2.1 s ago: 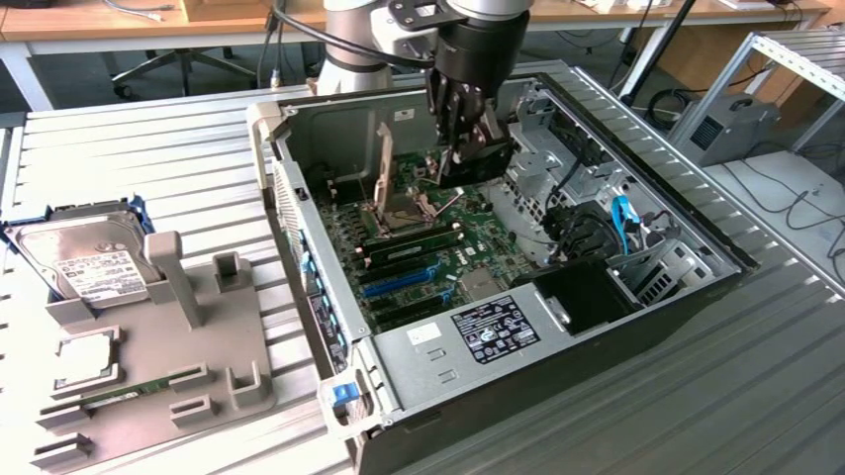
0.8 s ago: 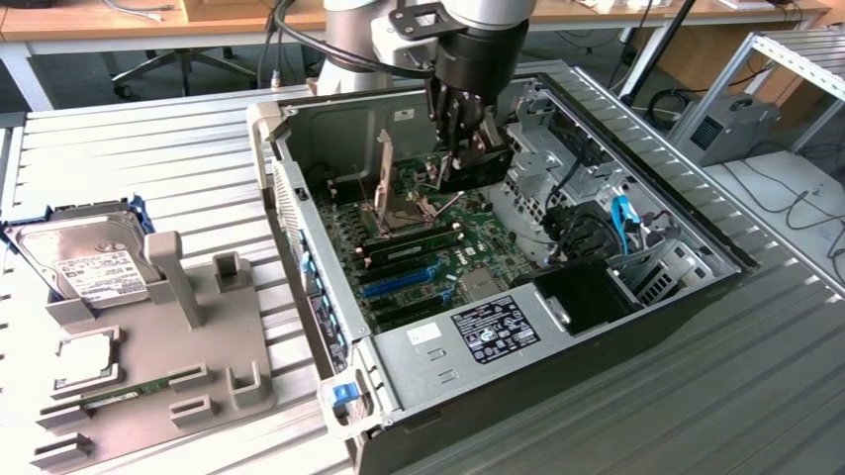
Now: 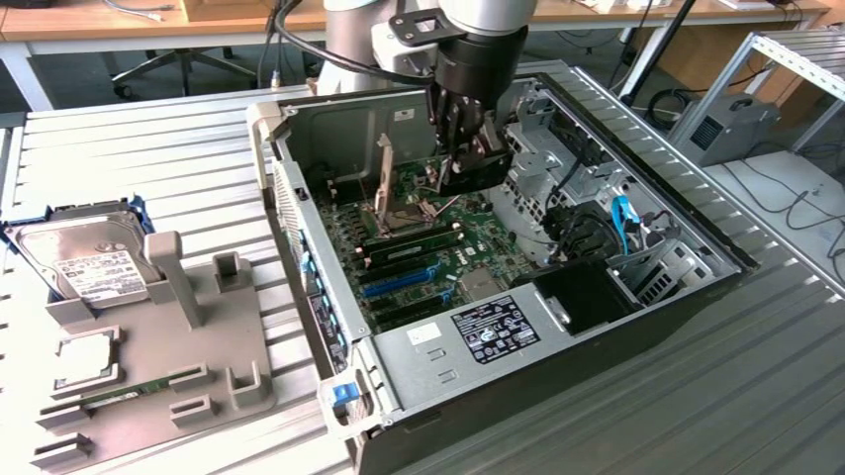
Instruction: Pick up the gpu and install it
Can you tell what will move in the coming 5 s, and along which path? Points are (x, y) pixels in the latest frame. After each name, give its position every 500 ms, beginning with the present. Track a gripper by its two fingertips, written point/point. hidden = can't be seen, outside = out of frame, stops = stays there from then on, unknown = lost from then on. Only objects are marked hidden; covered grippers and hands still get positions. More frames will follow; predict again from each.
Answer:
graphics card with black fan: (442, 179) (442, 181) (442, 182) (442, 184) (442, 186) (442, 188) (442, 189) (441, 191) (441, 193) (440, 197) (439, 200)

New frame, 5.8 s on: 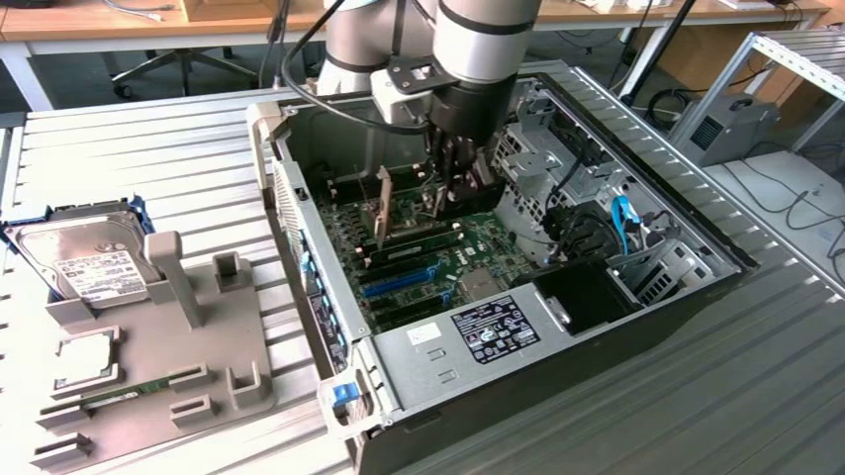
graphics card with black fan: (438, 206) (436, 209) (435, 212) (433, 215) (431, 218) (429, 221) (427, 223) (425, 225) (425, 227) stops
gripper: (442, 190)/(449, 203) (440, 197)/(447, 209) (439, 201)/(446, 213) (438, 203)/(445, 215) (435, 205)/(442, 217) (433, 206)/(440, 219) (430, 208)/(437, 221) (428, 210)/(435, 222) (428, 211)/(435, 224) (428, 215)/(435, 228) (429, 218)/(436, 231)

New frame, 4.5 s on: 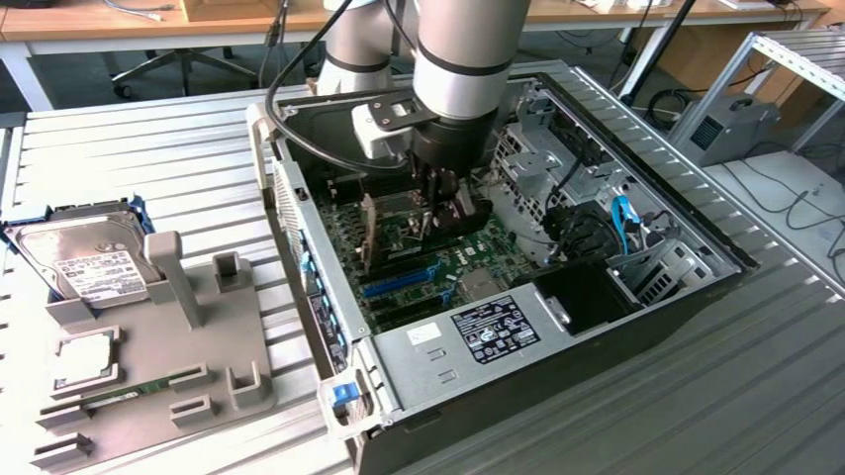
graphics card with black fan: (425, 230) (425, 232) (425, 234) (426, 237) (426, 239) (426, 241) (427, 243) (427, 245) stops
gripper: (428, 215)/(435, 228) (429, 218)/(436, 231) (429, 221)/(436, 234) (430, 223)/(437, 236) (430, 225)/(437, 238) (430, 227)/(437, 240) (431, 229)/(437, 242) (431, 230)/(438, 244) (431, 233)/(438, 246) stops

